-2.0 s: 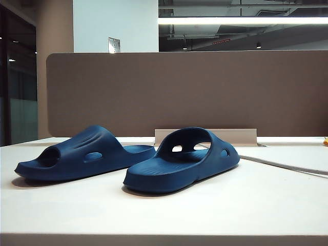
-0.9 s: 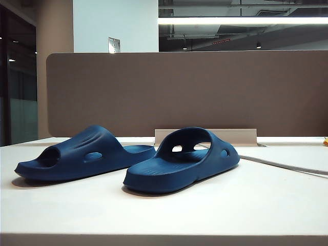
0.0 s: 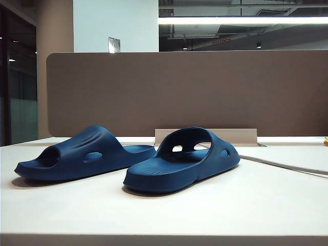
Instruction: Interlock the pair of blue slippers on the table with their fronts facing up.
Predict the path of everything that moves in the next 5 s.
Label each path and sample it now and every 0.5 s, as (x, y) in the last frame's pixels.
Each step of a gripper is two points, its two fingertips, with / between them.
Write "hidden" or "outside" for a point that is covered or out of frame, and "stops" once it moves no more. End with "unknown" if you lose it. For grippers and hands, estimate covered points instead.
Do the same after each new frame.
blue slipper: (181, 161) (181, 161) (181, 161) (181, 161) (181, 161) (181, 161) (181, 161) (181, 161) (176, 160) (173, 158) (175, 156)
robot's right gripper: outside outside (270, 55)/(275, 61) (248, 82)/(255, 90) (230, 104)/(237, 116) (222, 120)/(231, 135) (215, 130)/(224, 145) (213, 136)/(222, 150) (207, 142)/(213, 158) (208, 141)/(208, 143) (209, 140)/(210, 141)

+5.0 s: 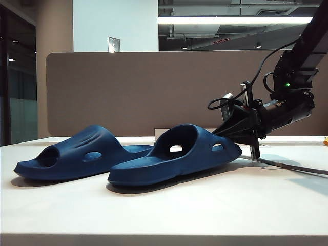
blue slipper: (85, 155) (85, 155) (85, 155) (85, 155) (74, 153) (68, 153) (67, 153) (79, 143) (89, 139) (100, 137) (101, 138)
blue slipper: (175, 156) (175, 156) (175, 156) (174, 154) (171, 150) (174, 135) (180, 116) (180, 114) (179, 114) (174, 116) (168, 123)
robot's left gripper: outside (34, 132)/(48, 114) (43, 150)/(59, 128) (66, 152)/(70, 145) (58, 143)/(59, 141) (41, 149)/(42, 147) (45, 143)/(46, 142) (61, 117)/(62, 114) (65, 110)/(66, 108) (83, 110)/(84, 108) (84, 110)/(85, 108)
robot's right gripper: (209, 140)/(210, 141) (209, 140)/(210, 141) (209, 140)/(210, 141) (209, 140)/(209, 141) (203, 123)/(204, 125) (209, 111)/(209, 112) (212, 94)/(212, 96) (212, 91)/(212, 93) (212, 92)/(212, 93) (202, 92)/(202, 94) (200, 111)/(200, 113)

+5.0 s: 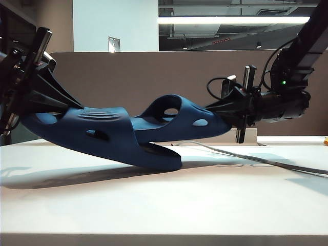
blue slipper: (101, 138) (102, 144) (102, 148) (100, 150) (98, 151) (97, 152) (99, 153) (100, 153) (101, 154) (100, 158) (99, 159)
blue slipper: (168, 123) (163, 132) (154, 138) (147, 138) (145, 138) (141, 138) (144, 138) (147, 138) (147, 137) (145, 137) (143, 135)
robot's left gripper: (84, 110)/(85, 108) (83, 121)/(84, 119) (83, 131)/(84, 129) (81, 133)/(82, 132) (79, 137)/(81, 135) (78, 139)/(79, 137) (77, 141)/(78, 139) (78, 140)/(79, 138) (77, 142)/(78, 140) (66, 153)/(79, 140) (62, 155)/(84, 132)
robot's right gripper: (200, 112)/(200, 113) (196, 124)/(196, 126) (181, 136)/(182, 137) (170, 139)/(170, 140) (165, 138)/(165, 140) (160, 139)/(161, 140) (167, 131)/(169, 140) (179, 119)/(182, 134) (190, 105)/(195, 127) (201, 70)/(210, 86) (205, 56)/(216, 72)

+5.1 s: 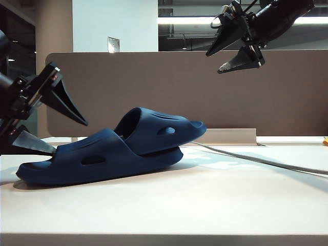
robot's left gripper: (60, 156)/(86, 128) (21, 149)/(50, 119) (9, 34)/outside outside outside outside outside outside outside outside outside
robot's right gripper: (205, 56)/(216, 73) (205, 55)/(216, 73) (213, 10)/(225, 29) outside outside outside outside outside outside outside outside

